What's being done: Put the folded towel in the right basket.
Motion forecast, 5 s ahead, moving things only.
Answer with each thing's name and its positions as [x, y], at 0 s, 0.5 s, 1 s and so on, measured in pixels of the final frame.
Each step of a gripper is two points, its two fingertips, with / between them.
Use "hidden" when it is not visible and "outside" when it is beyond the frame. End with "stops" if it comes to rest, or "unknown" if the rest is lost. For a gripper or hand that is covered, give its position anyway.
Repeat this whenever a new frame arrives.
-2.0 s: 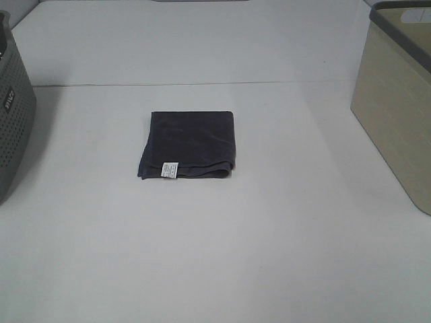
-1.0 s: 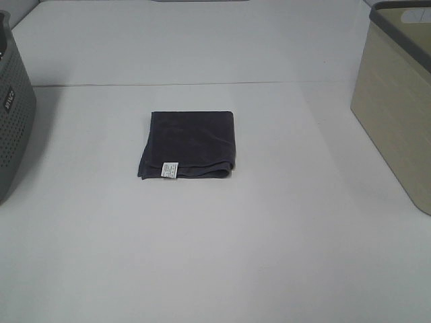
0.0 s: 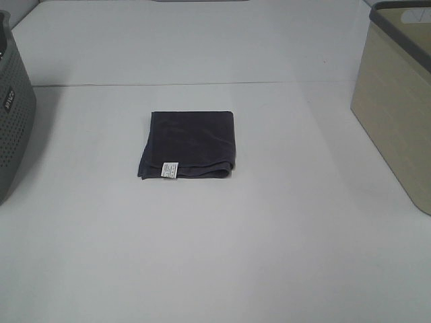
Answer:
dark folded towel: [189, 145] [189, 145] [189, 145] [189, 145] [189, 145] [189, 145] [189, 145] [189, 145] [175, 146] [147, 147] [217, 104]
black robot gripper: outside outside outside outside outside [296, 67]/[346, 91] [245, 106]/[286, 125] [213, 127]/[249, 143] [195, 133]/[221, 144] [169, 145]/[175, 144] [198, 92]/[203, 92]

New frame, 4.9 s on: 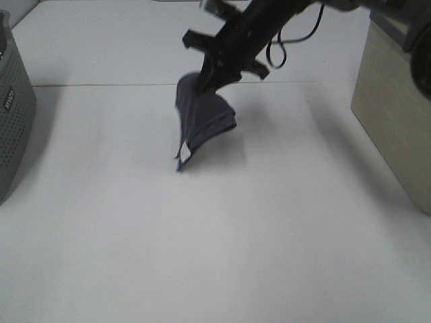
dark folded towel: [201, 118] [316, 11] [372, 18] [424, 34] hidden hidden hidden hidden hidden hidden hidden

